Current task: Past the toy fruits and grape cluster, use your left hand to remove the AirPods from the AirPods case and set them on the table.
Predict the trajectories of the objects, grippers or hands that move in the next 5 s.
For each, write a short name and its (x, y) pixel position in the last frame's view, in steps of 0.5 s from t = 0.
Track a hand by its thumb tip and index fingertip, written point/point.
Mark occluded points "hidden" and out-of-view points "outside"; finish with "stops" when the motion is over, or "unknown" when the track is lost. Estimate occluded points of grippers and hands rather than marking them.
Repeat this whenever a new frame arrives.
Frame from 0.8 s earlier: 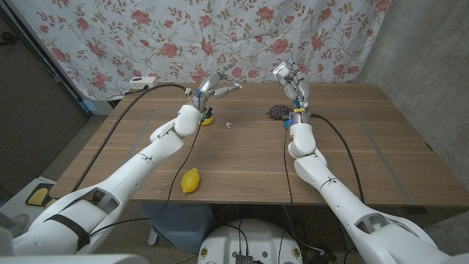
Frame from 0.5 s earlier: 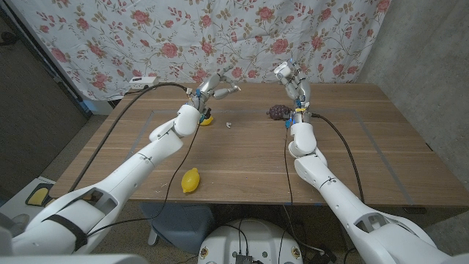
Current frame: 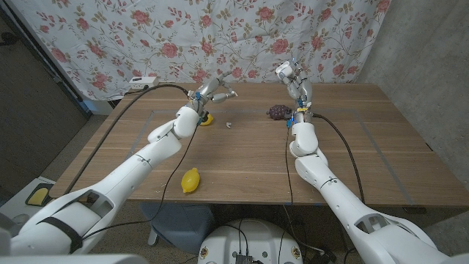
white AirPod earbud: (235, 94) (232, 100) (228, 106) (225, 111) (223, 114) (222, 117) (222, 120) stops
left robot hand: (234, 94)/(233, 91) (231, 100)/(229, 97) (226, 106)/(226, 103) (224, 111)/(223, 108) (222, 114)/(222, 111) (221, 117)/(221, 114) (221, 119)/(221, 116) (222, 119)/(221, 114) (223, 114)/(221, 108) (223, 108)/(219, 97) (222, 102)/(218, 88)

